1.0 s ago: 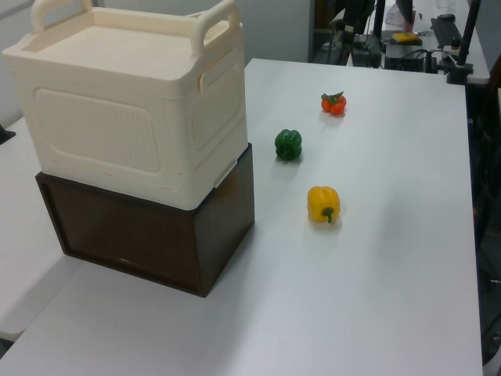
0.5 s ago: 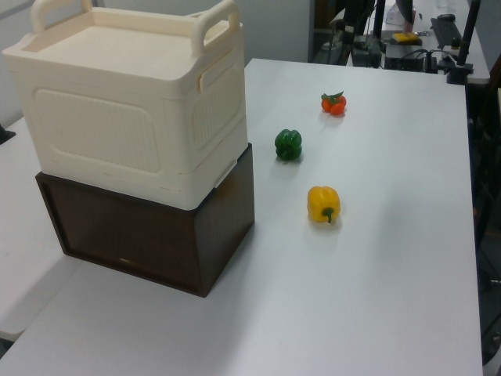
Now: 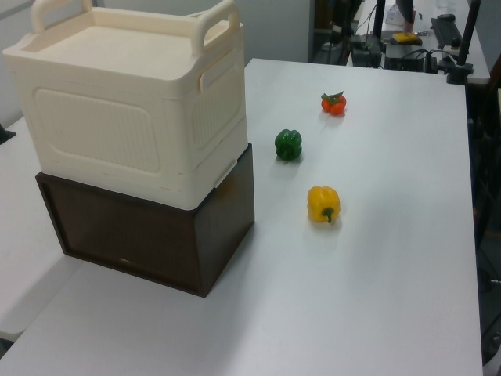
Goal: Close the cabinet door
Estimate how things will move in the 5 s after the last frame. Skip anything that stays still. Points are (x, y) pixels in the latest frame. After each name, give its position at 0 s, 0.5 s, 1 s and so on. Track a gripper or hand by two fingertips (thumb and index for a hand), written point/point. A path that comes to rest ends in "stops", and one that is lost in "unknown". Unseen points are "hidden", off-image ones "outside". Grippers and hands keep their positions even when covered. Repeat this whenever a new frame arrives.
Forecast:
black robot gripper: (334, 41)/(352, 42) (271, 22)/(276, 25) (228, 14)/(234, 18) (203, 25)/(211, 29) (194, 33)/(202, 37) (202, 41)/(210, 46) (212, 65)/(220, 70) (221, 74)/(230, 78) (275, 70)/(286, 72) (323, 53)/(343, 54) (343, 53)/(369, 54)
human hand: outside (492, 26)/(497, 17) (483, 20)/(487, 10) (480, 27)/(483, 17) (483, 35)/(488, 25) outside outside outside outside outside outside

